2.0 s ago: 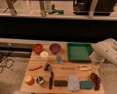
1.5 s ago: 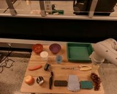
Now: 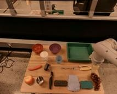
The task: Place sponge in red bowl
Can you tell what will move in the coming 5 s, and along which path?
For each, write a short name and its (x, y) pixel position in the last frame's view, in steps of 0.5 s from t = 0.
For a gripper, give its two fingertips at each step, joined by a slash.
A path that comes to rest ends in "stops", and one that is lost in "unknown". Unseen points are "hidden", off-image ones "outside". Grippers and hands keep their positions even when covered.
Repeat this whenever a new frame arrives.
green sponge: (87, 85) (87, 85) (87, 85) (87, 85) (87, 85) (87, 85) (87, 85) (86, 85) (85, 85) (84, 85) (83, 85)
robot's right gripper: (93, 71)/(90, 57) (94, 72)/(91, 58) (94, 76)/(90, 61) (94, 81)/(90, 66) (95, 83)/(91, 69) (95, 83)/(91, 69) (96, 89)/(93, 75) outside/(90, 80) outside/(85, 84) outside/(82, 84) outside/(82, 83)

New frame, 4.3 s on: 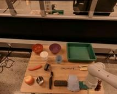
green sponge: (85, 85) (83, 85) (83, 85) (82, 84) (82, 84) (82, 84) (83, 86) (84, 87) (84, 86) (85, 85) (84, 85)
robot's right gripper: outside/(83, 84) outside/(81, 83) outside/(82, 83) outside/(81, 82) outside/(78, 81) (83, 93)/(77, 80) (84, 91)/(79, 82) (83, 88)/(81, 85) (83, 88)/(81, 85) (82, 84)/(81, 81) (82, 85)/(80, 82)

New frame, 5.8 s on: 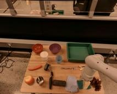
green sponge: (84, 84) (78, 80) (72, 74) (70, 70) (70, 70) (68, 69) (62, 66) (57, 63) (56, 62) (55, 61) (52, 58)
robot's right gripper: (82, 85)/(80, 82) (78, 83)/(76, 80) (70, 75)/(69, 72) (68, 70)/(67, 68) (68, 70)/(67, 68) (67, 70)/(66, 67) (61, 67)/(59, 65) (55, 64)/(53, 62) (53, 63)/(52, 61) (53, 63)/(52, 61) (50, 58)/(48, 56)

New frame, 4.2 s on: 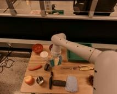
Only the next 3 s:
green sponge: (55, 62) (54, 60) (50, 55) (48, 54) stops
robot's right gripper: (53, 63)/(52, 61) (52, 62)/(51, 60) (48, 56)/(47, 54) (46, 55)/(45, 53) stops

